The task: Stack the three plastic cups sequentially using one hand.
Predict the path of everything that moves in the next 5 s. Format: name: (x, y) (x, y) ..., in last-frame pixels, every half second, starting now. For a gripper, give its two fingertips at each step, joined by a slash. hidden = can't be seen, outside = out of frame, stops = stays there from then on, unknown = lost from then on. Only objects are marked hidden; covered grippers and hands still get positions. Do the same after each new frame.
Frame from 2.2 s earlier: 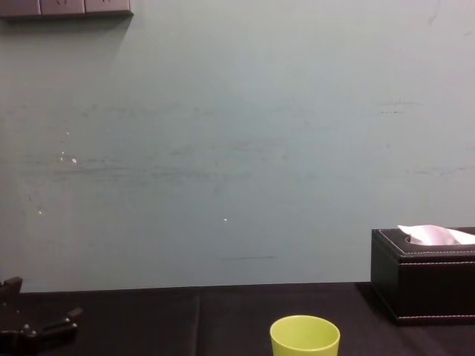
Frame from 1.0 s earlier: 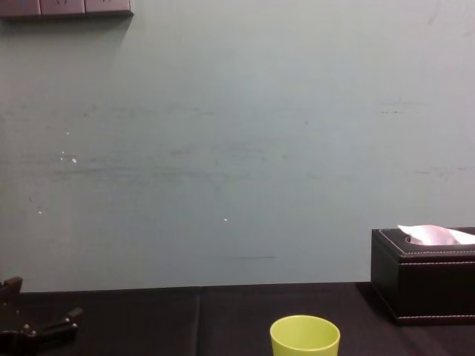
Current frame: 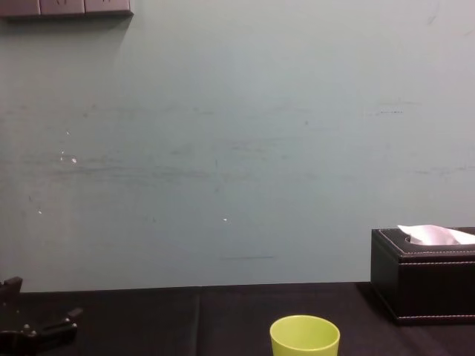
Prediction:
purple plastic cup: hidden hidden (461, 349) (433, 324) (383, 320) (357, 340) (352, 352) (351, 355) (352, 355) hidden hidden
right gripper: outside outside outside (449, 284)/(424, 313) (399, 280)/(373, 311) (374, 303)/(346, 336) (370, 324)/(341, 351) (369, 334)/(341, 355) (373, 326)/(336, 355) (387, 319)/(339, 355) (408, 327)/(367, 355)

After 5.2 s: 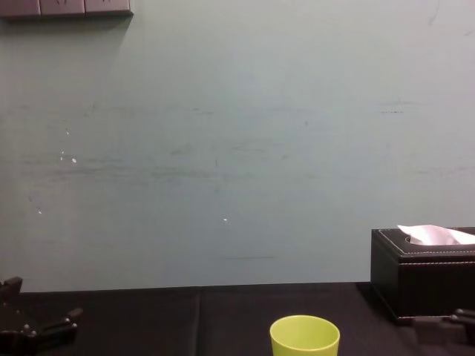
right gripper: (416, 330)/(379, 355) (439, 352)/(408, 355) outside outside outside outside outside outside outside outside outside

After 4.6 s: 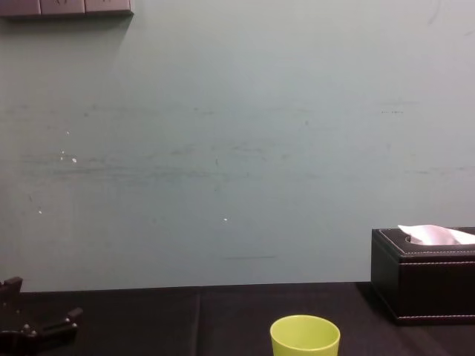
purple plastic cup: hidden hidden (364, 355) (357, 299) (334, 266) (315, 269) (305, 278) (302, 301) (302, 311) (303, 331) (304, 343)
blue plastic cup: hidden hidden (363, 355) (356, 312) (334, 279) (315, 281) (305, 290) (302, 313) (302, 323) (304, 342) (305, 353)
right gripper: outside outside (379, 342)/(347, 355) (371, 275)/(340, 301) (347, 245)/(316, 266) (326, 248)/(297, 270) (317, 257)/(288, 280) (314, 281)/(285, 306) (314, 291)/(285, 317) (320, 289)/(284, 321) (329, 277)/(286, 313)

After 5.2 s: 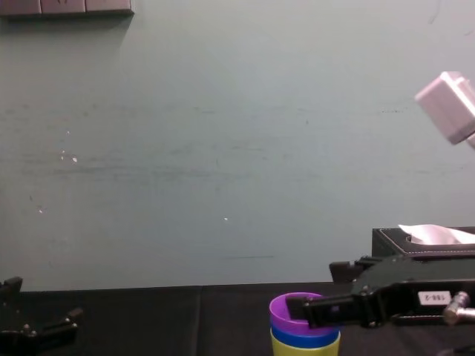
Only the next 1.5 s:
right gripper: (332, 271)/(288, 307) (384, 290)/(365, 332) (436, 309)/(442, 355) (439, 322)/(458, 355)

